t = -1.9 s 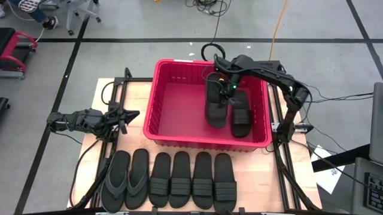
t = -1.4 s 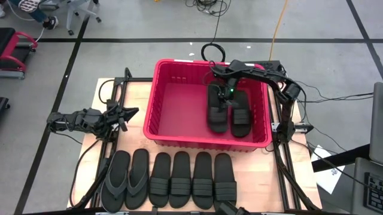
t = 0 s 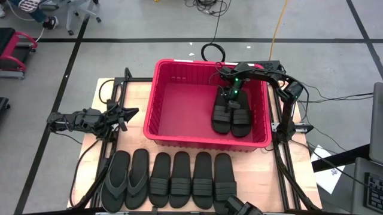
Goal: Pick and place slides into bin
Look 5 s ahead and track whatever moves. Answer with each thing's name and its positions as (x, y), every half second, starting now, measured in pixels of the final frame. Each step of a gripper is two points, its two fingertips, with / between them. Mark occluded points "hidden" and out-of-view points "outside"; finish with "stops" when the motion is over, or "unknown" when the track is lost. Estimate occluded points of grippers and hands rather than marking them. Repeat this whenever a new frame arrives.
robot's left gripper: (139, 110)/(139, 110) (139, 111)/(139, 111) (139, 110)/(139, 111) (139, 110)/(139, 111) (139, 110)/(139, 111) (139, 111)/(139, 111) (138, 109)/(138, 110) (132, 106)/(132, 107) (136, 103)/(136, 103) (139, 102)/(138, 102) (141, 111)/(141, 111)
robot's right gripper: (225, 112)/(224, 110) (225, 111)/(224, 106) (217, 104)/(215, 99) (208, 108)/(208, 108) (212, 114)/(212, 114) (219, 118)/(219, 118) (211, 97)/(211, 97) (225, 90)/(225, 90) (234, 123)/(234, 123) (249, 152)/(249, 152) (234, 167)/(234, 167)

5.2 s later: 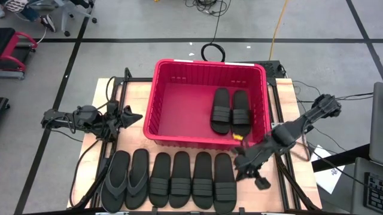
black slide sandal: (224, 183) (224, 183) (224, 183) (225, 184) (225, 186) (227, 189) (220, 181) (228, 120) (231, 83) (214, 88) (203, 96)
robot's left gripper: (142, 117)/(142, 118) (144, 124)/(143, 125) (144, 125)/(143, 126) (144, 125)/(143, 125) (144, 125)/(144, 125) (144, 125)/(144, 125) (144, 126)/(144, 127) (145, 128)/(145, 129) (145, 116)/(145, 116) stops
robot's right gripper: (237, 183)/(237, 183) (229, 187)/(228, 185) (231, 191)/(229, 183) (231, 191)/(229, 184) (228, 194)/(227, 194) (231, 198)/(231, 198) (230, 197)/(230, 197) (222, 125)/(222, 124) (235, 92)/(235, 92) (210, 97)/(210, 97) (201, 102)/(201, 102)

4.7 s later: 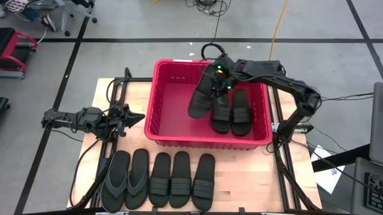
black slide sandal: (205, 91) (202, 100) (200, 108) stops
robot's left gripper: (145, 116)/(145, 117) (145, 116)/(145, 117) (144, 113)/(144, 114) (144, 113)/(144, 114) (144, 113)/(144, 114) (144, 113)/(144, 114) (144, 115)/(144, 115) (145, 121)/(145, 122) (143, 121)/(143, 122) (165, 134)/(165, 134) (203, 170)/(203, 170)
robot's right gripper: (205, 98)/(205, 97) (200, 108)/(200, 107) (201, 111)/(201, 111) (201, 109)/(201, 109) (202, 107)/(202, 107) (202, 106)/(201, 101) (193, 86)/(193, 85) (194, 110)/(194, 110) (206, 125)/(206, 125) (230, 126)/(230, 126) (245, 133)/(245, 133)

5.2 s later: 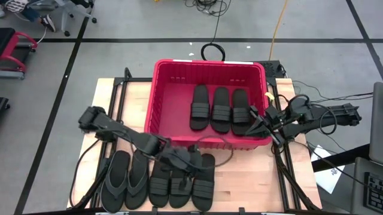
black slide sandal: (203, 183) (203, 183) (203, 183) (203, 183) (203, 182) (199, 171) (191, 143) (164, 83) (169, 87) (173, 95) (177, 106)
robot's left gripper: (206, 177)/(206, 177) (202, 185)/(202, 187) (205, 175)/(203, 184) (201, 180)/(199, 192) (202, 187)/(200, 195) (202, 195)/(202, 195) (188, 182)/(188, 182) (165, 85)/(165, 85) (172, 87)/(172, 87) (170, 112)/(170, 112) (176, 118)/(176, 118)
robot's right gripper: (247, 134)/(247, 134) (246, 134)/(246, 134) (245, 135)/(245, 135) (245, 134)/(245, 134) (244, 135)/(244, 135) (243, 135)/(243, 135) (243, 135)/(243, 135) (241, 133)/(241, 133) (232, 121)/(232, 121) (232, 115)/(232, 115) (232, 115)/(232, 115)

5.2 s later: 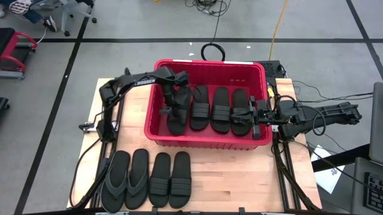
robot's left gripper: (177, 117)/(177, 117) (178, 112)/(178, 112) (179, 114)/(179, 114) (178, 111)/(177, 114) (178, 106)/(175, 113) (175, 93)/(175, 100) (190, 104)/(190, 104) (192, 116)/(192, 116) (178, 160)/(178, 160) (180, 174)/(179, 177) (185, 176)/(183, 183)
robot's right gripper: (232, 115)/(232, 115) (233, 115)/(233, 115) (234, 114)/(234, 114) (234, 114)/(234, 114) (233, 115)/(233, 115) (233, 116)/(233, 116) (237, 116)/(237, 116) (249, 126)/(249, 126) (252, 133)/(252, 133) (248, 122)/(248, 122) (252, 129)/(252, 129)

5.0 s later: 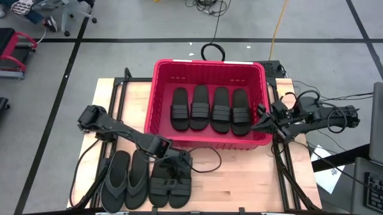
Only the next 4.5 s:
black slide sandal: (180, 180) (180, 180) (181, 180) (183, 184) (183, 185) (183, 185) (183, 185) (183, 186) (183, 186) (197, 132)
robot's left gripper: (185, 176)/(183, 183) (183, 181)/(181, 190) (177, 179)/(176, 187) (181, 190)/(181, 191) (176, 184)/(176, 185) (182, 186)/(180, 191) (179, 185)/(178, 193) (181, 191)/(181, 192) (180, 196)/(180, 196) (194, 145)/(194, 145)

